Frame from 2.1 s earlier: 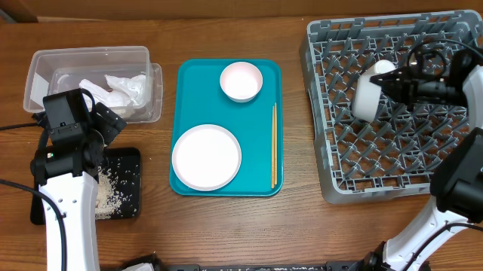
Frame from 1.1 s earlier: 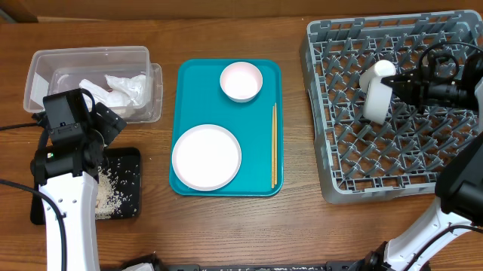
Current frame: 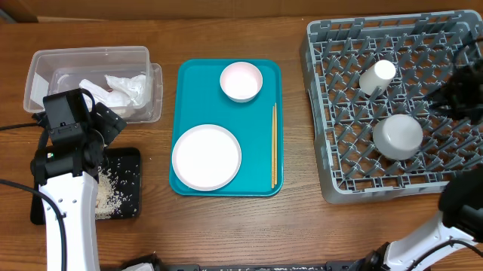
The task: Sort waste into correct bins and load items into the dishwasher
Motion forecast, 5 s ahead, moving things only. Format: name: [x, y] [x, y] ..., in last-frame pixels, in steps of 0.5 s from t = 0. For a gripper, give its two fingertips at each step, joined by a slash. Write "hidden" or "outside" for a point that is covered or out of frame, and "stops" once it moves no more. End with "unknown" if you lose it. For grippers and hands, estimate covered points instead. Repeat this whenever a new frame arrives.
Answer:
small pink bowl: [241, 81] [241, 81] [241, 81] [241, 81] [241, 81] [247, 89] [255, 103] [256, 106] [256, 106] [256, 106] [260, 108]
robot's right gripper: [420, 100]/[425, 106] [357, 102]/[365, 106] [240, 67]/[273, 67] [225, 72]/[257, 69] [215, 95]/[240, 85] [235, 111]/[250, 104] [232, 125]/[248, 118] [222, 107]/[237, 101] [232, 109]/[243, 107] [235, 115]/[244, 113] [241, 108]/[241, 108]

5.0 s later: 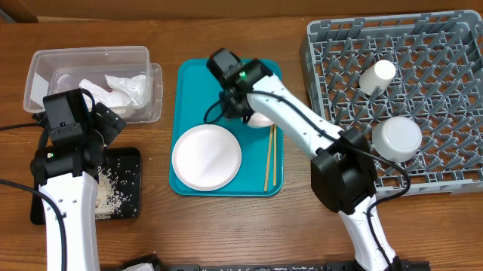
small pink bowl: [260, 108] [315, 74] [360, 66] [387, 64] [405, 64] [419, 65] [418, 65] [416, 69] [423, 82] [429, 92] [429, 92]
robot's right gripper: [241, 108]/[241, 108] [296, 58]/[297, 58] [368, 50]/[368, 50] [418, 58]/[418, 58] [431, 51]/[431, 51] [431, 52]/[431, 54] [433, 50]/[433, 50] [428, 57]/[428, 57] [443, 73]/[442, 85] [465, 71]/[471, 93] [439, 50]/[447, 58]

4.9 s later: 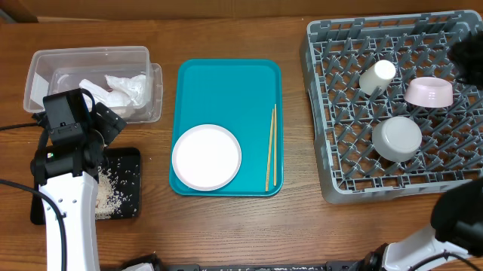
wooden chopstick: [269, 150] [269, 150] [269, 150] [269, 150] [269, 150] [269, 150] [269, 150] [269, 150] [267, 149] [290, 121] [333, 79]
robot's right gripper: [449, 51]/[455, 58] [434, 85]/[437, 87] [442, 107]/[442, 107] [364, 81]/[379, 92] [259, 129]/[291, 129] [257, 138]/[277, 138] [258, 140]/[272, 140] [258, 144]/[272, 144] [264, 146]/[265, 146] [278, 114]/[278, 114] [353, 68]/[353, 68]

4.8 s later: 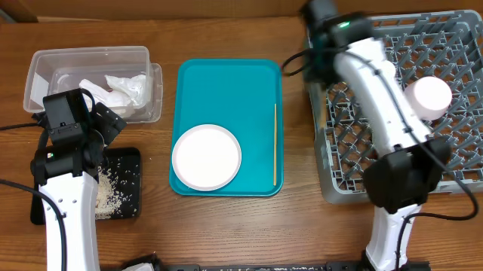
wooden chopstick: [323, 84] [344, 72] [334, 97] [331, 104] stops
wooden chopstick: [275, 145] [275, 145] [275, 145] [275, 145] [275, 145] [275, 145] [272, 146] [268, 148] [277, 126] [316, 78] [346, 79]
robot's right gripper: [328, 76]/[328, 76] [345, 68]/[346, 68] [329, 89]/[340, 89] [278, 94]/[305, 96] [264, 129]/[280, 130] [259, 134]/[275, 134] [264, 134]/[279, 134] [263, 140]/[273, 140] [269, 133]/[269, 133] [333, 63]/[333, 63] [342, 73]/[343, 73]

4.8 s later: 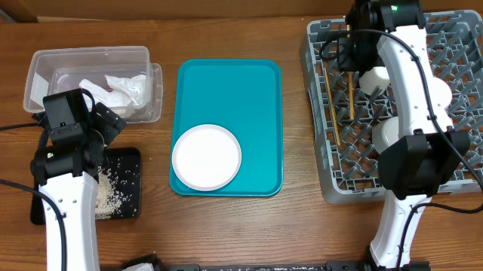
wooden chopstick: [350, 72] [338, 92] [331, 104] stops
pale pink plate: [206, 157] [206, 157] [206, 157] [206, 157] [206, 157] [206, 157] [233, 126] [261, 94] [296, 69] [338, 50] [362, 50]
robot's right gripper: [348, 68]/[349, 68] [332, 78]/[342, 78] [290, 84]/[310, 87] [213, 114]/[244, 108] [223, 132]/[248, 127] [229, 151]/[245, 150] [236, 159]/[240, 158] [266, 121]/[266, 121] [398, 45]/[398, 45] [410, 36]/[411, 36] [390, 44]/[390, 44]

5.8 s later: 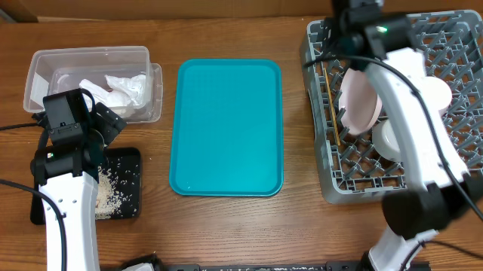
pale pink plate: [361, 98] [366, 110] stops
robot's right gripper: [340, 35]/[386, 37] [367, 53]/[423, 61] [415, 120]/[473, 139] [397, 165]/[449, 183] [388, 173]/[437, 190] [387, 167]/[436, 185] [359, 134]/[402, 140] [336, 149]/[374, 142] [336, 154]/[374, 144] [343, 154]/[384, 147] [348, 153]/[390, 150]

